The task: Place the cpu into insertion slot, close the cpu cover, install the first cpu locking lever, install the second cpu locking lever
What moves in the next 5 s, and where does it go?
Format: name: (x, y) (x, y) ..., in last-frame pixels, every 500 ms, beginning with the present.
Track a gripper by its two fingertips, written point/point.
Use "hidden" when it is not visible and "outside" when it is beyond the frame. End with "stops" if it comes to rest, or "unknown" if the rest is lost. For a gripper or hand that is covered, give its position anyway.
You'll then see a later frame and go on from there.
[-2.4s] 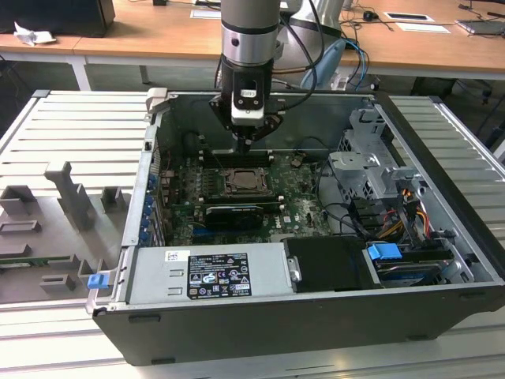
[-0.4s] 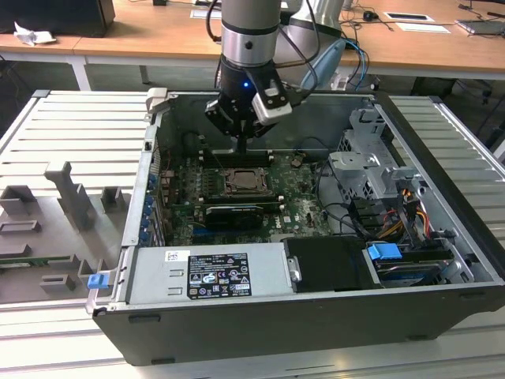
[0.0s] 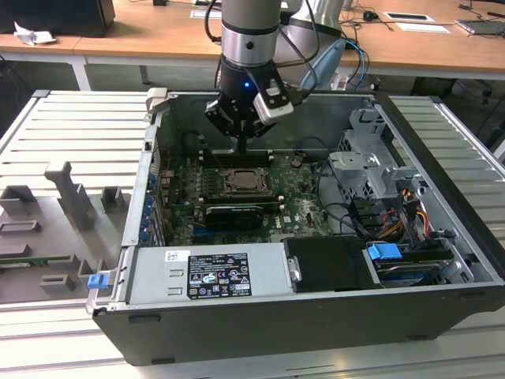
gripper: (241, 155)/(241, 155) (241, 155)/(241, 155) (241, 155)/(241, 155) (236, 155)/(236, 155) (234, 156)/(234, 156) (232, 156)/(232, 156) (232, 156)/(231, 156) (231, 156)/(231, 156) (229, 157)/(229, 157) (221, 157)/(220, 157) (219, 160)/(219, 160)

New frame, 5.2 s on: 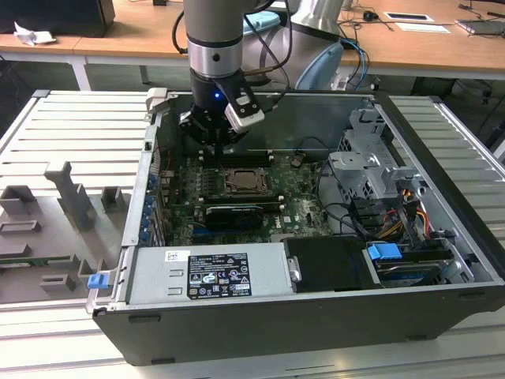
gripper: (219, 162)/(219, 162) (218, 164)/(218, 164) (215, 164)/(215, 164) (211, 165)/(211, 165) (206, 165)/(206, 165) (205, 162)/(205, 162) (204, 160)/(204, 160) (203, 158)/(203, 158) (203, 158)/(203, 158) (205, 158)/(204, 158) (207, 157)/(207, 157)

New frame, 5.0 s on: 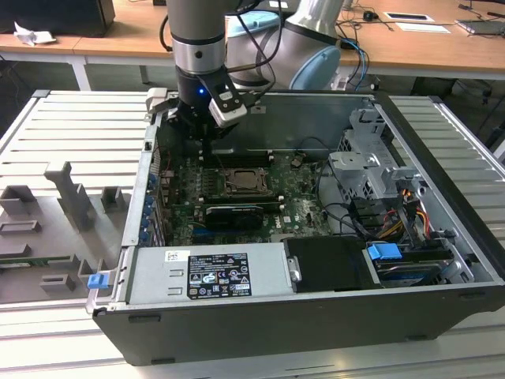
metal CPU locking lever: (219, 159) (220, 159) (223, 159) (229, 160) (235, 161) (241, 162) stops
gripper: (207, 157)/(207, 157) (209, 158)/(209, 158) (211, 157)/(210, 157) (212, 158)/(212, 158) (219, 158)/(219, 158) (229, 158)/(229, 158) (237, 158)/(237, 158) (237, 161)/(237, 161) (237, 160)/(237, 160) (238, 162)/(237, 162) (241, 161)/(241, 161)

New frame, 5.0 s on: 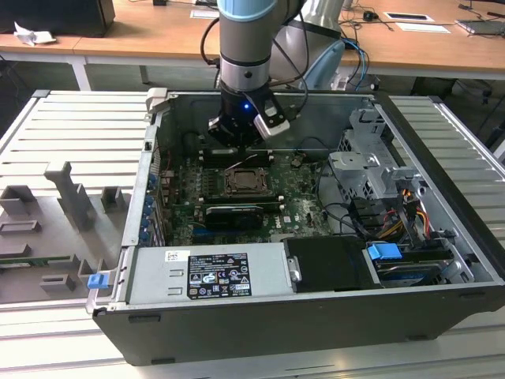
gripper: (241, 161)/(241, 161) (242, 161)/(242, 161) (244, 161)/(244, 161) (245, 161)/(244, 161) (245, 162)/(245, 162) (248, 162)/(248, 162) (251, 163)/(250, 163) (251, 165)/(251, 165) (252, 167)/(252, 167) stops

